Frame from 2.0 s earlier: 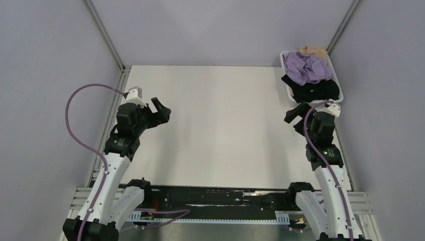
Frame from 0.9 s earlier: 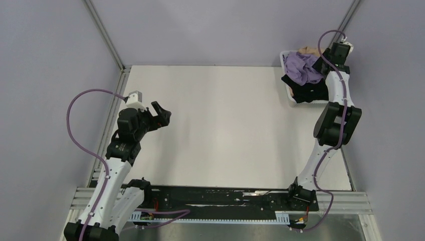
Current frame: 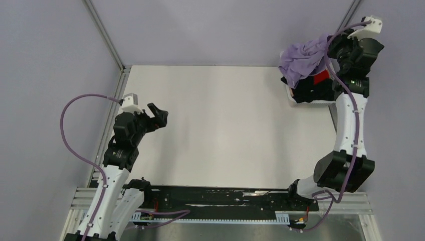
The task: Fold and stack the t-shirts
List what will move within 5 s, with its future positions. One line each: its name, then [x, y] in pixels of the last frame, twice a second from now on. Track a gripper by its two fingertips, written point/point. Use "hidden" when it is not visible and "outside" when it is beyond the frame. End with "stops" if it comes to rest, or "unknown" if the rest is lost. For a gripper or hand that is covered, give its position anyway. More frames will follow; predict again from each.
purple t-shirt: [303, 60] [279, 85] [207, 115] [214, 124] [214, 124] [214, 124] [220, 123] [221, 123] [221, 121] [216, 131] [212, 122]
robot's left gripper: [150, 116]/[167, 112] [148, 117]/[165, 112] [147, 118]/[164, 112] [151, 127]/[168, 120] [156, 145]/[171, 135] [170, 138]/[183, 130] [182, 128]/[182, 128] [180, 130]/[180, 130] [171, 124]/[171, 124] [156, 118]/[156, 118] [157, 98]/[157, 98]
robot's right gripper: [330, 37]/[330, 37] [278, 28]/[278, 28] [241, 70]/[241, 70] [249, 114]/[266, 119] [248, 115]/[266, 118] [245, 116]/[262, 118] [229, 102]/[244, 99] [224, 102]/[228, 100] [235, 93]/[236, 93] [258, 118]/[259, 118] [266, 97]/[266, 97]

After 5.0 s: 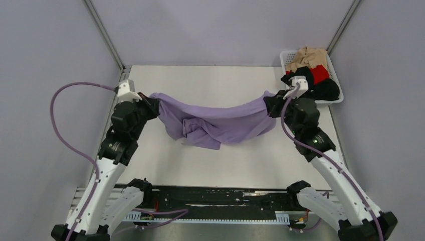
purple t-shirt: [212, 121] [215, 128] [194, 127] [207, 133] [211, 134] [211, 135] [213, 136] [218, 138] [218, 138] [218, 138] [214, 135]
robot's left gripper: [158, 99]/[158, 99] [113, 84]/[113, 84] [120, 56]/[120, 56] [158, 76]/[174, 72] [158, 82]/[175, 77] [174, 120]/[190, 115] [172, 123]/[187, 117] [167, 124]/[182, 117] [167, 126]/[182, 119] [180, 137]/[195, 130] [167, 131]/[182, 122]
robot's right gripper: [265, 98]/[266, 98] [296, 98]/[297, 97] [287, 89]/[288, 89] [266, 94]/[281, 102] [266, 105]/[282, 115] [256, 119]/[270, 129] [262, 139]/[273, 154] [259, 156]/[272, 172] [262, 131]/[278, 143] [258, 127]/[274, 136] [259, 128]/[276, 138]

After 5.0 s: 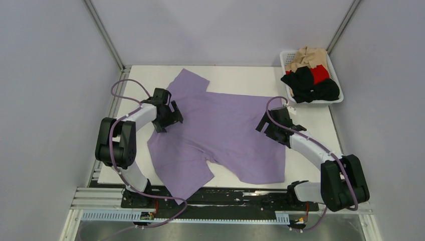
purple t-shirt: [214, 135] [214, 135] [213, 132] [212, 123] stops
robot's left gripper: [166, 130]/[181, 122] [168, 114]/[183, 108] [171, 108]/[187, 103] [172, 94]/[186, 88] [172, 97]/[186, 91] [178, 128]/[196, 125] [166, 173]/[185, 169] [168, 181]/[184, 177] [178, 178]/[179, 178] [179, 175]/[179, 175] [181, 176]/[181, 176]
robot's right gripper: [259, 128]/[275, 137] [252, 115]/[268, 123] [252, 106]/[267, 114] [253, 91]/[267, 100] [252, 95]/[268, 101] [261, 120]/[278, 129] [270, 121]/[286, 132] [271, 122]/[287, 134] [272, 122]/[288, 134] [273, 139]/[287, 152] [274, 155]/[284, 166]

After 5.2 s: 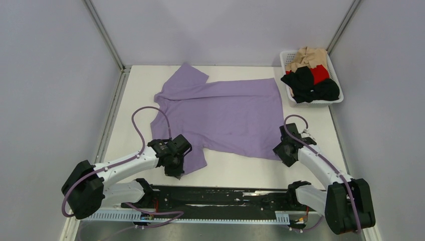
purple t-shirt: [212, 120] [212, 122] [212, 124] [213, 122] [214, 116] [213, 110] [213, 108] [212, 108] [212, 108] [214, 116] [216, 129]
robot's left gripper: [180, 177]/[180, 177] [174, 184]/[174, 184] [173, 186]/[173, 186] [188, 157]/[188, 157] [180, 121]/[180, 121] [174, 107]/[174, 107] [171, 100]/[171, 100] [161, 92]/[176, 86] [167, 120]/[182, 112] [169, 128]/[182, 120] [166, 158]/[181, 148]
robot's right gripper: [278, 154]/[284, 161] [282, 158]/[282, 159] [280, 165]/[280, 165] [278, 152]/[279, 152] [282, 134]/[282, 134] [283, 125]/[283, 125] [280, 115]/[280, 116] [274, 105]/[287, 114] [251, 116]/[267, 123] [252, 128]/[268, 136] [258, 147]/[274, 159]

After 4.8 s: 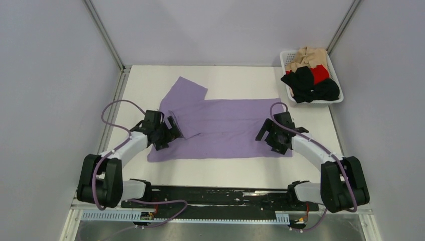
purple t-shirt: [216, 126] [216, 133] [216, 134] [216, 134] [216, 134] [216, 134] [216, 134] [216, 134] [220, 139] [221, 145] [220, 146]
robot's left gripper: [168, 145]/[182, 136] [165, 160]/[180, 150] [174, 145]/[189, 138] [182, 144]/[197, 137] [185, 140]/[200, 134] [192, 127]/[206, 121] [196, 119]/[211, 114] [194, 135]/[209, 133] [194, 150]/[209, 146] [194, 156]/[209, 152] [190, 151]/[206, 147]
robot's right gripper: [257, 139]/[273, 149] [259, 154]/[275, 166] [262, 140]/[278, 150] [263, 139]/[280, 148] [263, 138]/[280, 147] [264, 137]/[280, 147] [262, 138]/[279, 146] [246, 146]/[264, 151] [248, 152]/[267, 159] [252, 162]/[271, 170] [253, 150]/[272, 157]

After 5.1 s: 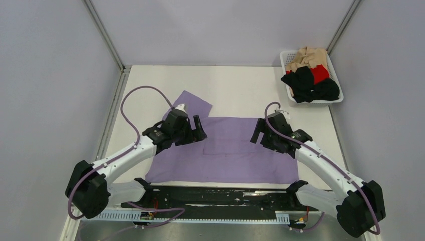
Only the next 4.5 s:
robot's left gripper: [190, 140]/[207, 136] [180, 100]/[197, 94] [179, 82]/[193, 79] [179, 89]/[191, 88] [182, 91]/[191, 91] [185, 92]/[190, 93] [184, 94]/[184, 94] [172, 97]/[172, 97] [172, 97]/[172, 97] [178, 90]/[178, 90]
robot's right gripper: [252, 140]/[271, 146] [256, 127]/[274, 134] [261, 128]/[279, 136] [261, 130]/[279, 138] [261, 130]/[279, 138] [261, 131]/[279, 139] [261, 131]/[279, 139] [263, 128]/[280, 136] [273, 113]/[287, 121] [280, 115]/[289, 120]

